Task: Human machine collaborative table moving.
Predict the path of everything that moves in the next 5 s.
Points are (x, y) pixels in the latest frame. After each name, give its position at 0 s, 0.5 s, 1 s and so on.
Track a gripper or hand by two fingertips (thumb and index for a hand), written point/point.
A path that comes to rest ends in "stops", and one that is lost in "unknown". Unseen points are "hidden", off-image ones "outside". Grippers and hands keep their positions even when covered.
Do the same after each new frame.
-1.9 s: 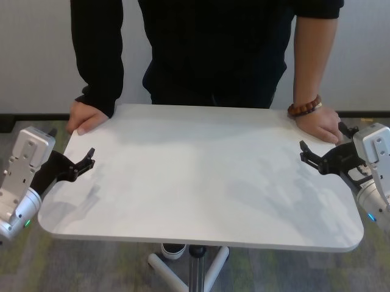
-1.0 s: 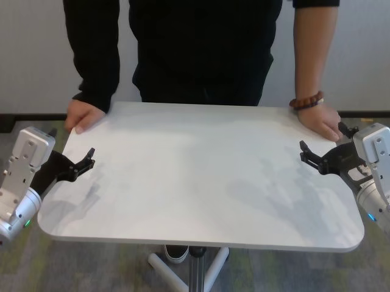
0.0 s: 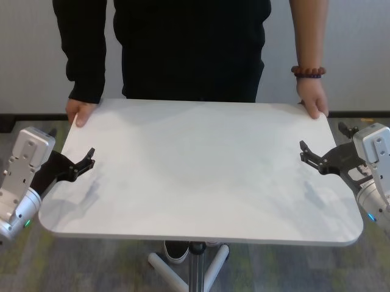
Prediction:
left gripper: (55, 130)/(93, 149) (42, 141)/(81, 164) (30, 153)/(69, 179) (15, 172)/(54, 202) (13, 203)/(47, 238) (30, 225)/(58, 262) (48, 226)/(76, 261) (66, 230)/(91, 263) (76, 232)/(96, 264) (83, 232)/(97, 262) (85, 226)/(99, 256)
right gripper: (341, 123)/(302, 142) (332, 141)/(294, 162) (324, 158)/(286, 182) (311, 180)/(274, 207) (295, 201)/(263, 234) (288, 215)/(262, 252) (292, 213)/(269, 250) (295, 207)/(273, 244) (296, 208)/(275, 244) (297, 209)/(278, 244) (298, 209)/(279, 244)

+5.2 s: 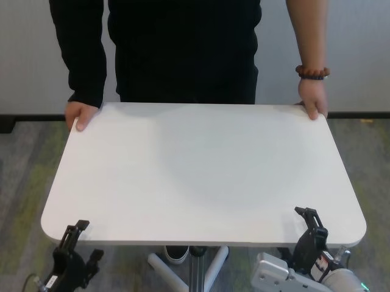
left gripper: (84, 222)/(99, 251) (90, 211)/(103, 242) (88, 206)/(103, 237) (88, 207)/(103, 237) (89, 207)/(104, 237) (89, 207)/(104, 237) (90, 208)/(104, 237) (90, 208)/(104, 237) (90, 208)/(104, 237) (92, 211)/(103, 234) (94, 214)/(101, 230)
right gripper: (297, 209)/(279, 244) (299, 208)/(281, 243) (299, 208)/(282, 243) (296, 209)/(280, 242) (290, 205)/(278, 239) (287, 205)/(277, 238) (287, 205)/(278, 238) (289, 205)/(278, 238) (290, 206)/(279, 238) (289, 209)/(281, 235) (288, 213)/(282, 231)
hand on the left: (80, 130)/(71, 129) (80, 130)/(71, 129) (82, 127)/(73, 126) (81, 127)/(72, 126) (77, 125)/(68, 124) (84, 117)/(79, 112) (88, 114)/(82, 110) (89, 114)/(82, 110) (90, 113)/(82, 111) (94, 113)/(89, 109) (99, 112)/(98, 106)

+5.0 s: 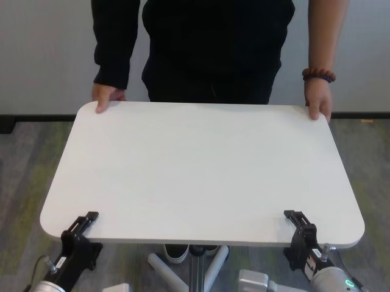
white rolling table: (201, 181) (201, 181) (201, 181) (201, 181) (201, 180) (199, 178) (194, 174) (193, 172) (193, 167) (192, 163) (194, 159)
left gripper: (94, 214)/(101, 231) (94, 214)/(100, 227) (94, 214)/(100, 227) (94, 214)/(100, 227) (96, 214)/(102, 227) (104, 213)/(109, 226) (108, 210)/(112, 222) (111, 207)/(115, 220) (114, 201)/(119, 214) (118, 194)/(122, 207) (122, 188)/(125, 201)
right gripper: (288, 212)/(282, 231) (288, 216)/(283, 230) (288, 216)/(283, 229) (288, 216)/(283, 229) (287, 215)/(283, 228) (284, 214)/(280, 227) (278, 208)/(274, 222) (275, 204)/(272, 218) (274, 199)/(271, 213) (273, 194)/(270, 208) (271, 189)/(268, 203)
hand on the left: (99, 112)/(96, 106) (106, 110)/(113, 106) (109, 109)/(116, 106) (113, 110)/(120, 106) (114, 103)/(123, 106) (119, 103)/(127, 106) (118, 101)/(124, 103) (117, 99)/(123, 100) (118, 95)/(124, 96) (119, 91)/(124, 92) (121, 88)/(127, 89)
hand on the right: (315, 119)/(328, 121) (329, 126)/(337, 129) (341, 139)/(346, 143) (338, 145)/(344, 145) (339, 149)/(344, 146) (338, 153)/(343, 151) (332, 149)/(338, 147) (329, 144)/(336, 143) (328, 140)/(334, 140) (326, 136)/(332, 136) (325, 132)/(331, 132)

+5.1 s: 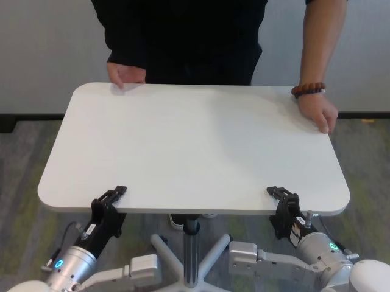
white rolling table: (194, 159) (198, 155) (200, 150) (200, 145) (202, 142) stops
left gripper: (122, 187)/(126, 201) (127, 180)/(131, 193) (131, 173)/(135, 185) (134, 166)/(137, 178) (137, 163)/(141, 176) (141, 164)/(144, 176) (143, 165)/(147, 177) (143, 165)/(147, 177) (143, 165)/(146, 178) (143, 165)/(146, 178) (142, 161)/(147, 179)
right gripper: (271, 189)/(268, 203) (274, 184)/(271, 198) (273, 179)/(270, 193) (271, 175)/(268, 189) (269, 174)/(266, 188) (268, 176)/(265, 191) (266, 178)/(263, 193) (266, 179)/(263, 194) (266, 179)/(263, 194) (266, 179)/(262, 195) (266, 178)/(262, 200)
hand on the left: (121, 88)/(127, 89) (127, 82)/(132, 85) (130, 77)/(135, 79) (131, 73)/(137, 75) (133, 70)/(139, 72) (134, 71)/(140, 73) (135, 71)/(140, 73) stops
hand on the right: (325, 132)/(331, 132) (327, 128)/(334, 128) (327, 123)/(333, 124) (326, 119)/(332, 120) (324, 116)/(331, 118) (324, 114)/(330, 116) stops

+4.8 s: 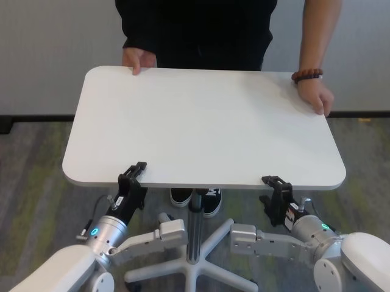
left gripper: (143, 164)/(147, 178) (141, 156)/(149, 179) (140, 153)/(149, 179) (139, 152)/(149, 179) (139, 152)/(149, 179) (139, 152)/(149, 179) (139, 152)/(149, 179) (140, 153)/(150, 179) (138, 160)/(146, 186) (132, 170)/(139, 197) (125, 161)/(139, 191)
right gripper: (266, 178)/(262, 198) (265, 178)/(260, 207) (266, 178)/(261, 212) (266, 177)/(261, 212) (266, 177)/(261, 211) (266, 176)/(261, 211) (265, 176)/(260, 211) (263, 176)/(259, 211) (262, 181)/(257, 216) (253, 188)/(249, 224) (244, 189)/(239, 226)

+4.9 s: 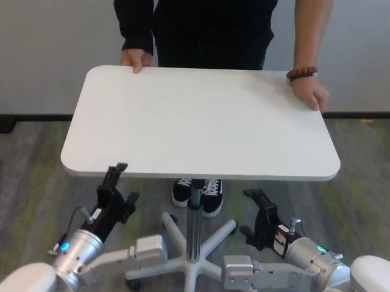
left gripper: (123, 164)/(135, 193) (130, 153)/(149, 186) (126, 149)/(148, 182) (124, 141)/(150, 174) (128, 130)/(155, 163) (129, 125)/(157, 159) (128, 122)/(157, 156) (125, 124)/(153, 159) (128, 128)/(154, 163) stops
right gripper: (246, 192)/(241, 228) (240, 182)/(233, 220) (235, 178)/(224, 216) (241, 165)/(225, 204) (250, 141)/(226, 178) (248, 132)/(224, 170) (248, 125)/(223, 164) (252, 126)/(226, 164) (255, 124)/(228, 162) stops
hand on the left: (136, 72)/(140, 71) (135, 72)/(140, 71) (135, 72)/(139, 71) (135, 72)/(139, 71) (135, 72)/(139, 71) (135, 72)/(139, 71) (135, 72)/(139, 71) (136, 72)/(139, 71) (129, 73)/(132, 73) (97, 79)/(97, 80) (78, 83)/(76, 85)

